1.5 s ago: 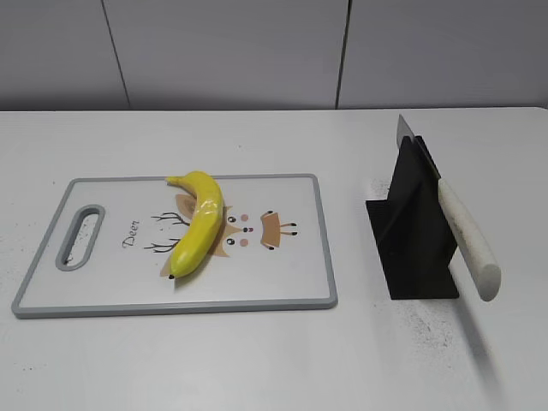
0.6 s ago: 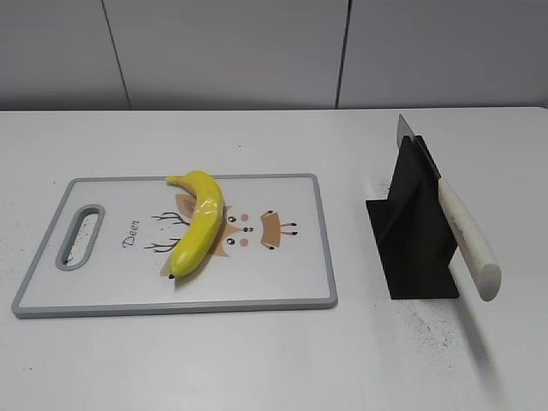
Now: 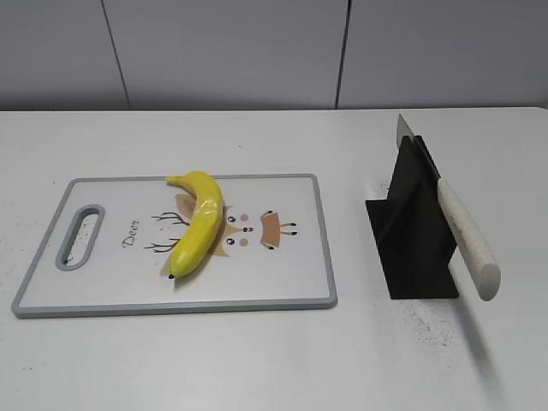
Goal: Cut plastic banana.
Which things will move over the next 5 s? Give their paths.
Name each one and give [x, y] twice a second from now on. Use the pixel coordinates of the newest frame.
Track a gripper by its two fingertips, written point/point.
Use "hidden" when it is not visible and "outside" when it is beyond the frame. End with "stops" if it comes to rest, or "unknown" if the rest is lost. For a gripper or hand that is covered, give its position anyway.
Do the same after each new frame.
white-handled kitchen knife: [447, 202] [447, 202] [447, 202] [447, 202] [447, 202] [447, 202] [457, 159] [465, 59] [409, 77] [342, 117] [290, 131]
robot's left gripper: outside outside outside outside outside outside outside outside outside outside [89, 82]/[96, 139]
robot's right gripper: outside outside outside [490, 220]/outside [423, 257]/[469, 259] [436, 259]/[454, 260] [447, 196]/[466, 198] [460, 94]/[478, 94] [447, 107]/[455, 98] [405, 132]/[407, 121] [332, 140]/[331, 130]

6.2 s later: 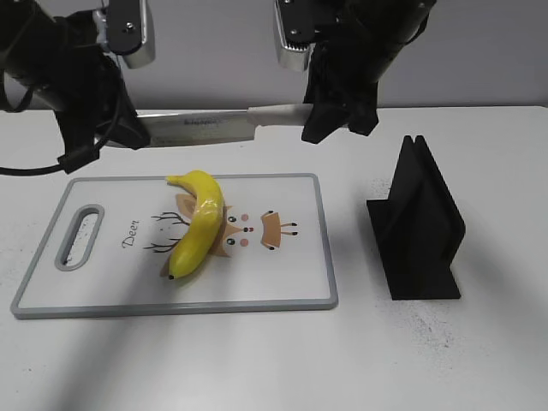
white-handled kitchen knife: [232, 124] [232, 127] [233, 130] [234, 133] [238, 133] [254, 119] [318, 88] [384, 56] [421, 72] [447, 108] [472, 143]
robot's left gripper: [141, 141]/[141, 141] [166, 219]/[166, 219] [160, 193]/[160, 193] [146, 149]/[146, 149] [159, 125]/[164, 170] [91, 65]/[121, 104] outside outside outside stops
robot's right gripper: [294, 138]/[292, 128] [294, 214]/[293, 206] [292, 189]/[291, 181] [290, 141]/[289, 131] [289, 141]/[289, 132] [307, 132]/[309, 124] [331, 82]/[341, 76] [390, 75]/[405, 72] [438, 140]/[455, 139] [491, 189]/[510, 189] [485, 203]/[505, 204]

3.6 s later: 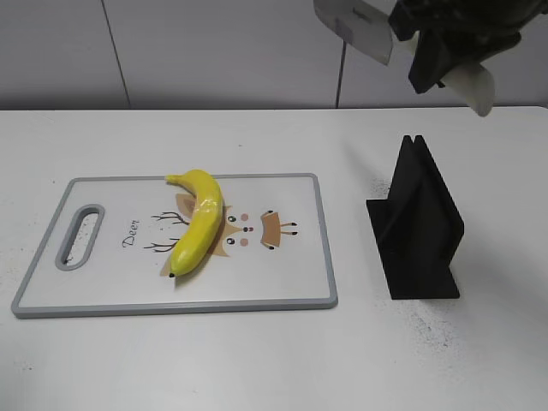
white-handled kitchen knife: [402, 47] [428, 82] [454, 118] [479, 153] [468, 166] [463, 169] [464, 170] [457, 187] [450, 204] stops
robot's right gripper: [407, 83]/[423, 80] [461, 156]/[479, 154] [490, 198]/[510, 198] [482, 200]/[501, 201] [457, 227]/[475, 227] [454, 226]/[471, 227] [459, 215]/[477, 216] [452, 241]/[469, 242] [429, 232]/[501, 233] [533, 181]/outside outside

